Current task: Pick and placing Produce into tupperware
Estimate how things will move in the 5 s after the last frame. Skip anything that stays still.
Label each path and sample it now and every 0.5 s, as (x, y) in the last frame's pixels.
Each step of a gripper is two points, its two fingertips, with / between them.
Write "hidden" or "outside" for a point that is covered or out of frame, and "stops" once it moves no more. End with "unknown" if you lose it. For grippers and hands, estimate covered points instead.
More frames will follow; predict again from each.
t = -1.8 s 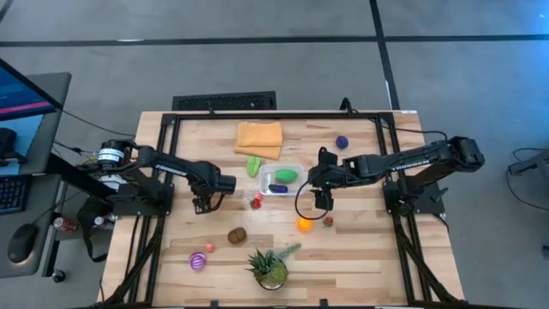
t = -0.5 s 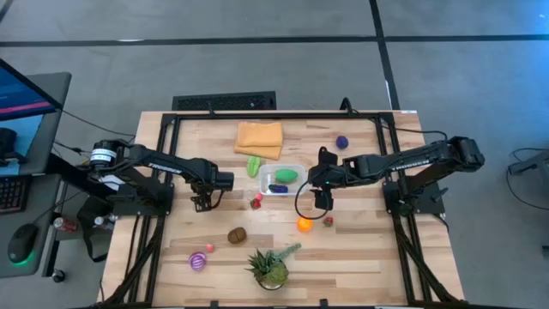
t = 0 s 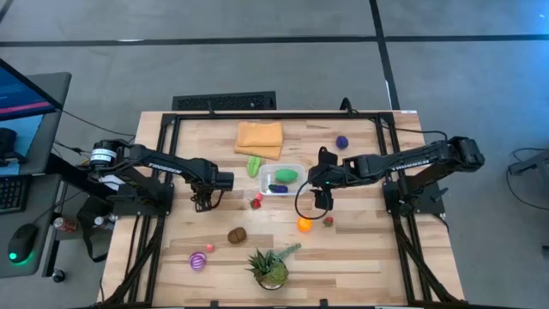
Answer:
robot's left gripper: (200, 186)/(201, 194) (200, 187)/(201, 194) (201, 186)/(202, 194) (201, 186)/(202, 194) (201, 186)/(202, 195) (201, 185)/(202, 195) (200, 186)/(201, 196) (200, 186)/(201, 195) (200, 187)/(201, 194) (210, 185)/(211, 192) (232, 177)/(232, 184)

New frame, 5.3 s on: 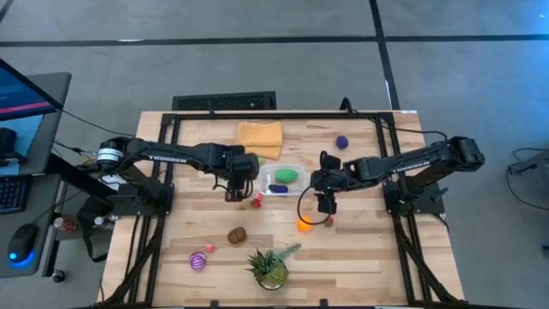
robot's left gripper: (244, 174)/(243, 181) (266, 171)/(265, 178) (275, 172)/(274, 179) (273, 170)/(272, 176) (272, 169)/(272, 177) (267, 164)/(266, 174) (252, 154)/(250, 165) (234, 145)/(236, 157) (223, 144)/(226, 156) stops
robot's right gripper: (315, 194)/(316, 180) (315, 198)/(317, 184) (318, 203)/(319, 188) (318, 204)/(319, 189) (318, 204)/(319, 189) (321, 200)/(323, 185) (330, 191)/(333, 177) (340, 171)/(345, 161) (345, 134)/(353, 131) (338, 138)/(350, 133) (332, 141)/(348, 134)

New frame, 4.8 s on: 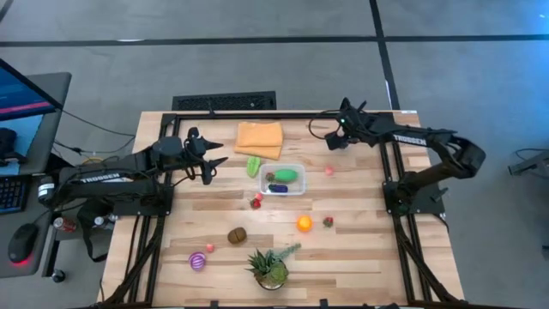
robot's right gripper: (333, 138)/(348, 131) (333, 142)/(349, 136) (334, 144)/(347, 139) (335, 145)/(346, 140) (335, 146)/(344, 142) (332, 149)/(341, 144) (328, 147)/(337, 142) (319, 147)/(327, 141) (300, 154)/(306, 145) (293, 175)/(297, 163) (287, 181)/(291, 170)

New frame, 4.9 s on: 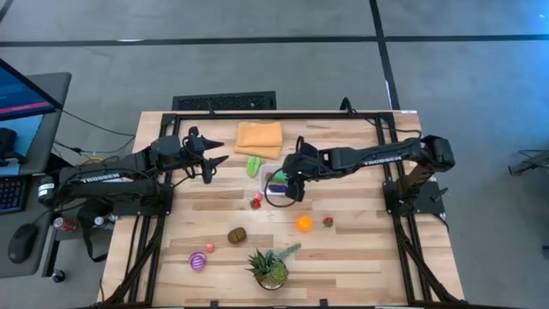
robot's left gripper: (225, 144)/(229, 155) (225, 145)/(229, 155) (225, 145)/(229, 155) (225, 145)/(229, 155) (225, 145)/(229, 155) (227, 154)/(229, 165) (225, 170)/(226, 181) (222, 149)/(229, 156) (241, 152)/(247, 160) (240, 142)/(246, 150) (240, 145)/(245, 152)
robot's right gripper: (286, 179)/(290, 167) (288, 185)/(291, 173) (288, 184)/(291, 172) (288, 185)/(291, 173) (288, 185)/(291, 172) (297, 192)/(299, 178) (318, 191)/(320, 176) (326, 178)/(333, 165) (338, 170)/(348, 160) (343, 166)/(355, 158) (350, 160)/(361, 154)

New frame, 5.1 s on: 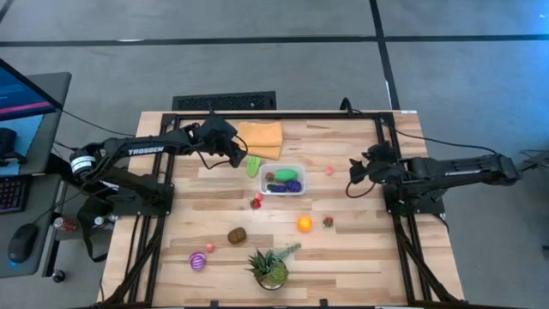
light green toy lettuce: (253, 167) (253, 167) (253, 167) (252, 166) (249, 166) (247, 166) (249, 166) (251, 165) (265, 170) (272, 174) (275, 174)
robot's left gripper: (240, 146)/(246, 152) (244, 157)/(250, 163) (249, 155)/(255, 162) (249, 159)/(255, 166) (244, 167)/(249, 174) (242, 167)/(246, 174) (243, 166)/(247, 173) (247, 165)/(251, 173) (266, 167)/(268, 177) (273, 171)/(274, 181) (275, 169)/(276, 179)

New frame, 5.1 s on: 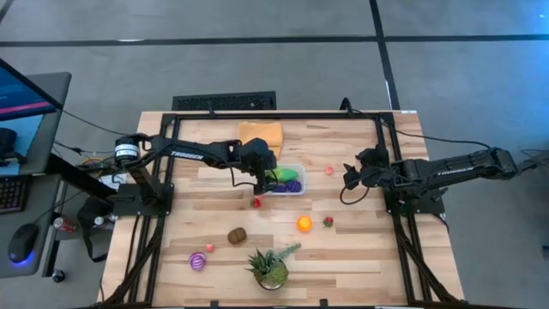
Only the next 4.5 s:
robot's left gripper: (276, 169)/(277, 179) (277, 169)/(278, 179) (276, 172)/(277, 182) (276, 172)/(276, 182) (276, 171)/(277, 184) (269, 162)/(267, 179) (227, 176)/(227, 193) (211, 171)/(213, 189) (209, 175)/(217, 190) (220, 184)/(226, 199)
robot's right gripper: (344, 164)/(355, 157) (344, 164)/(355, 157) (344, 164)/(355, 157) (344, 164)/(355, 157) (344, 164)/(355, 157) (344, 165)/(354, 157) (344, 165)/(355, 157) (344, 165)/(354, 157) (337, 165)/(347, 155) (332, 173)/(338, 161)

